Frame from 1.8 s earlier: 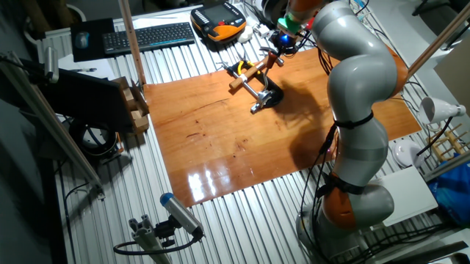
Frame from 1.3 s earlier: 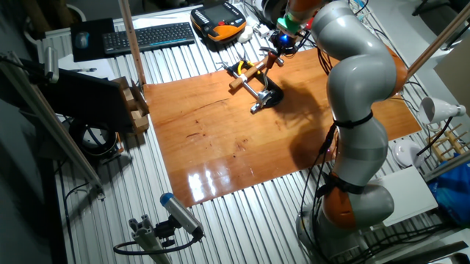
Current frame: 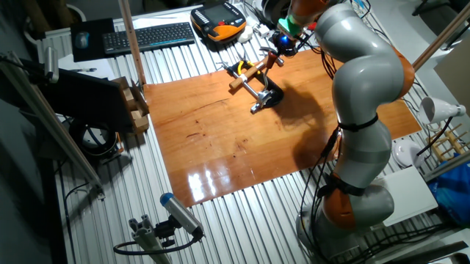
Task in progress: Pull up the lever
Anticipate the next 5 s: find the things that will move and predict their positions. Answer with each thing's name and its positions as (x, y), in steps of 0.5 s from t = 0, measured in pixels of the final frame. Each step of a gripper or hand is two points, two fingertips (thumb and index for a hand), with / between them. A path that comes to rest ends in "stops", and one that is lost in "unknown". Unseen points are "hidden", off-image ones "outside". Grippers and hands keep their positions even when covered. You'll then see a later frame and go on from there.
metal lever with red-brown handle: (269, 67) (268, 67) (264, 70) (261, 72) (259, 73) (255, 76) (250, 79) (247, 82) stops
gripper: (278, 56)/(278, 56) (277, 55)/(277, 55) (270, 55)/(270, 55) (266, 58)/(266, 58) (263, 62)/(263, 62) (258, 66)/(258, 66) (252, 72)/(252, 72) (247, 76)/(247, 76) stops

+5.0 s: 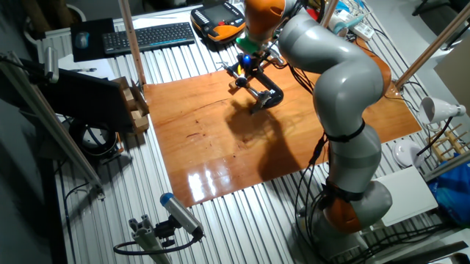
gripper: (247, 76)/(247, 76) (248, 78)/(248, 78) (248, 79)/(248, 79) (246, 83)/(246, 83) (243, 86)/(243, 86) (244, 84)/(244, 84) (250, 76)/(250, 76) (257, 72)/(257, 72) (259, 72)/(259, 72) (262, 70)/(262, 70) (264, 70)/(264, 70)

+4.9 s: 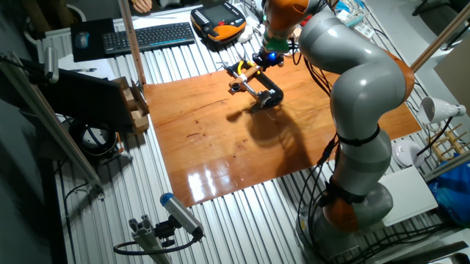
human hand: (135, 8)/(142, 12) (144, 17)/(152, 22) (158, 26)/(166, 29) (162, 27)/(170, 30) stops

